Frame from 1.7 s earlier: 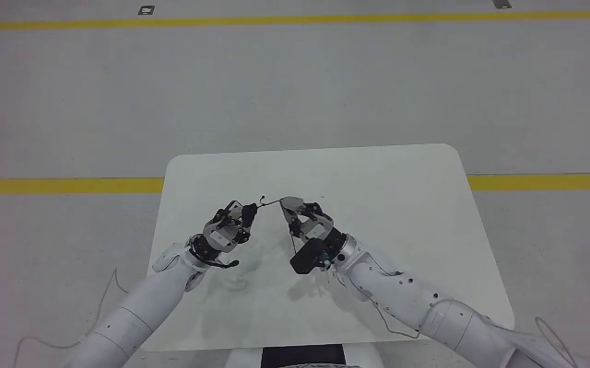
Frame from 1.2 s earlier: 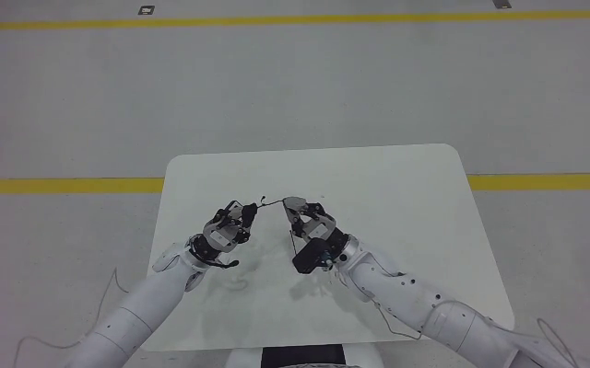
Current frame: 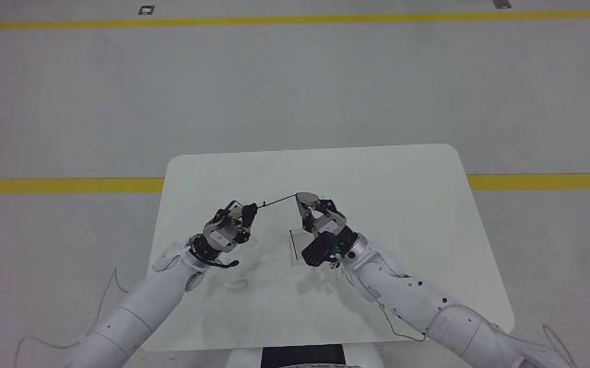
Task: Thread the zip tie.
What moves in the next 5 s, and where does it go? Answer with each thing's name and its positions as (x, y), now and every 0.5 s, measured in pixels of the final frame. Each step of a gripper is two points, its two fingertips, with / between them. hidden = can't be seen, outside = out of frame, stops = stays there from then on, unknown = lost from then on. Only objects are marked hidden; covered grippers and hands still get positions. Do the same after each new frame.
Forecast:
robot's right gripper: (295, 194)/(296, 193) (300, 191)/(300, 191) (300, 192)/(300, 192) (279, 228)/(308, 188) (267, 238)/(300, 188) (271, 216)/(280, 202) (273, 212)/(277, 207) (281, 204)/(281, 204) (287, 202)/(287, 201) (273, 223)/(273, 222) (275, 216)/(275, 215)

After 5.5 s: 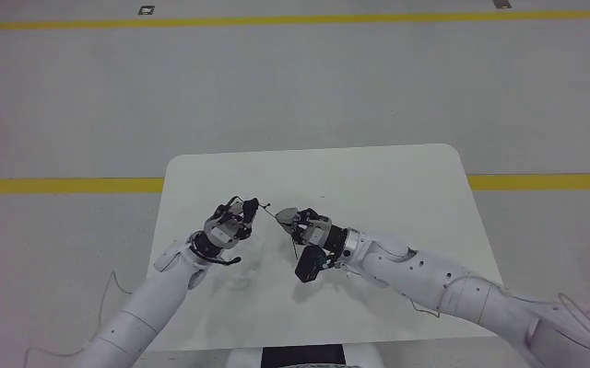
robot's left gripper: (257, 202)/(257, 202) (252, 200)/(251, 200) (248, 200)/(247, 199) (244, 202)/(244, 202) (255, 206)/(254, 206) (258, 207)/(257, 207) (260, 207)/(259, 207) (259, 206)/(259, 206) stops
robot's right gripper: (276, 216)/(276, 216) (276, 216)/(277, 216) (279, 216)/(279, 215) (276, 241)/(297, 197) (268, 243)/(298, 194) (268, 217)/(282, 196) (266, 214)/(278, 197) (266, 211)/(277, 197) (271, 205)/(272, 204) (272, 204)/(273, 204) (268, 213)/(268, 212)

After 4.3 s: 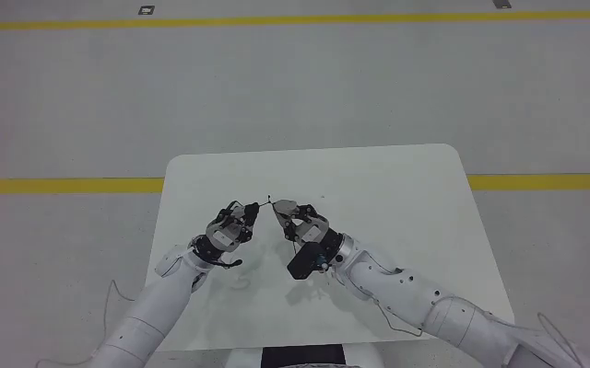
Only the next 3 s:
black zip tie: (274, 206) (271, 209) (267, 211) (264, 211) (261, 207) (257, 203) (256, 202)
robot's left gripper: (259, 206)/(258, 206) (256, 204)/(255, 204) (255, 204)/(254, 203) (251, 203)/(250, 203) (244, 201)/(244, 201) (235, 202)/(235, 202) (236, 201)/(235, 201)
robot's right gripper: (272, 204)/(273, 204) (270, 209)/(271, 208) (269, 214)/(269, 213) (272, 214)/(272, 214) (280, 209)/(280, 209) (301, 210)/(327, 179) (300, 219)/(337, 175)

